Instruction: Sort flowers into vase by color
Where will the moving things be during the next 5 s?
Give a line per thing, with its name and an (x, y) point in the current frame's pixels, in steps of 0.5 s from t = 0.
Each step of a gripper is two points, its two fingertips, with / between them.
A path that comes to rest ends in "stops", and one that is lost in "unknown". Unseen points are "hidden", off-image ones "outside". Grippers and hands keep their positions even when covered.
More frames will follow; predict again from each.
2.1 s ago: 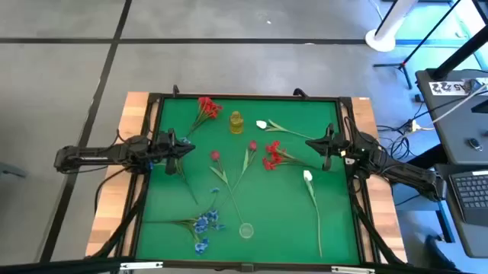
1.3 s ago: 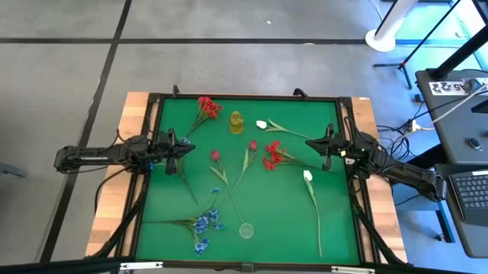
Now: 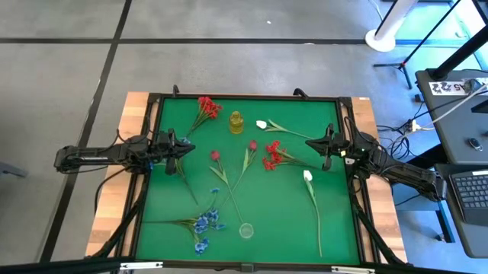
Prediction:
robot's right gripper: (306, 143)/(306, 143) (306, 143)/(306, 143) (306, 143)/(306, 143) (306, 143)/(306, 143) (306, 143)/(306, 143) (306, 143)/(306, 143) (306, 143)/(306, 143) (306, 143)/(306, 142) (312, 129)/(312, 129) (296, 126)/(296, 126) (292, 132)/(295, 125)

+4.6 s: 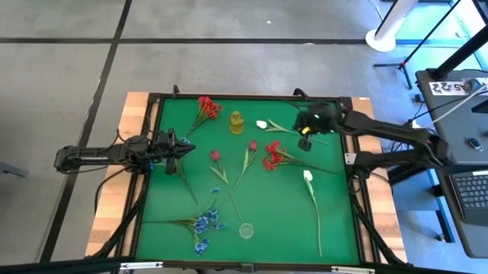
white tulip: (282, 129) (282, 129) (282, 129) (282, 128) (281, 124) (272, 113) (259, 99) (245, 84) (240, 76) (236, 77) (231, 88)
robot's right gripper: (292, 129)/(293, 127) (291, 131)/(294, 125) (285, 130)/(288, 124) (286, 132)/(289, 126) (286, 129)/(286, 128) (273, 103)/(273, 103) (268, 87)/(268, 87) (244, 88)/(244, 88) (239, 83)/(239, 83) (235, 83)/(235, 83) (232, 91)/(232, 88)

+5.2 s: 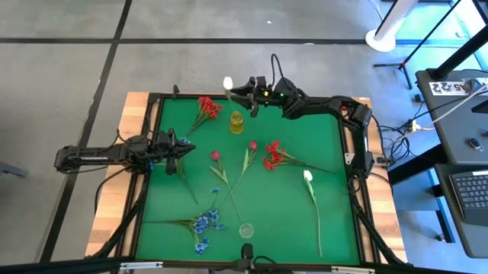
robot's left gripper: (195, 148)/(195, 148) (195, 148)/(195, 148) (195, 148)/(195, 148) (195, 148)/(195, 148) (195, 148)/(195, 148) (192, 143)/(192, 143) (196, 130)/(197, 132) (198, 115)/(203, 119) (195, 119)/(201, 124) (194, 123)/(199, 127) (195, 123)/(196, 123)
robot's right gripper: (232, 96)/(231, 90) (242, 106)/(240, 96) (273, 138)/(274, 128) (280, 159)/(281, 148) (290, 163)/(292, 154) (289, 162)/(291, 152) stops

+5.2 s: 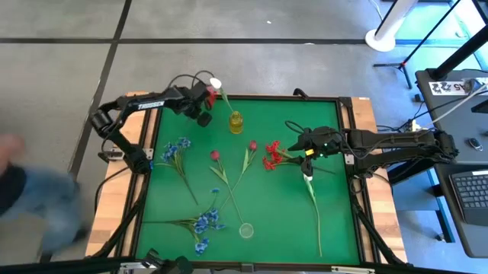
red flower bunch: (201, 102) (189, 78) (196, 95) (223, 146) (239, 182) (243, 194) (246, 200) (245, 203) (245, 205) (246, 208) (248, 211)
robot's left gripper: (195, 112)/(195, 112) (189, 90)/(189, 90) (197, 116)/(197, 117) (229, 169)/(228, 169) (243, 201)/(243, 201) (242, 214)/(242, 214) (247, 212)/(247, 212) (251, 211)/(248, 217) (250, 197)/(247, 211) (239, 205)/(235, 219) (232, 189)/(232, 202)

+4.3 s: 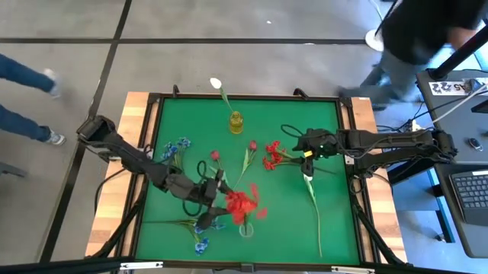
red flower bunch: (245, 207) (247, 210) (249, 212) (251, 215) stops
red flower bunch: (284, 158) (284, 158) (284, 158) (283, 156) (280, 146) (276, 136) (280, 144) (304, 182) (302, 199) (291, 211) (277, 223)
robot's left gripper: (241, 199)/(237, 213) (237, 202)/(234, 216) (233, 185)/(233, 198) (228, 176)/(228, 187) (228, 174)/(228, 185) stops
robot's right gripper: (291, 160)/(293, 150) (290, 160)/(292, 150) (294, 161)/(297, 152) (293, 162)/(297, 153) (291, 156)/(292, 154) (280, 145)/(281, 144) (282, 154)/(282, 153) (299, 191)/(299, 190) (287, 210)/(286, 209) (279, 219)/(278, 219) (268, 233)/(267, 233)

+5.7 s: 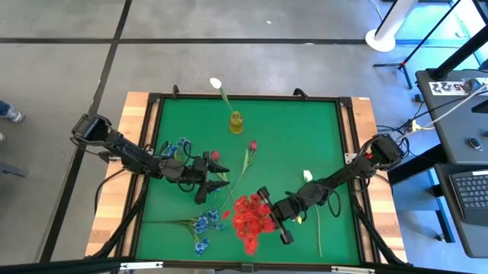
red flower bunch: (253, 225) (247, 240) (242, 244) stops
robot's left gripper: (229, 172)/(229, 183) (229, 172)/(229, 183) (227, 177)/(227, 187) (220, 170)/(223, 179) (214, 163)/(221, 167) (213, 167)/(221, 170) (215, 164)/(223, 166) (217, 158)/(222, 159) (225, 155)/(225, 155) (223, 162)/(223, 162) (215, 166)/(217, 167)
robot's right gripper: (252, 231)/(250, 227) (258, 236)/(251, 222) (276, 225)/(268, 209) (274, 187)/(275, 173) (274, 176)/(276, 163) stops

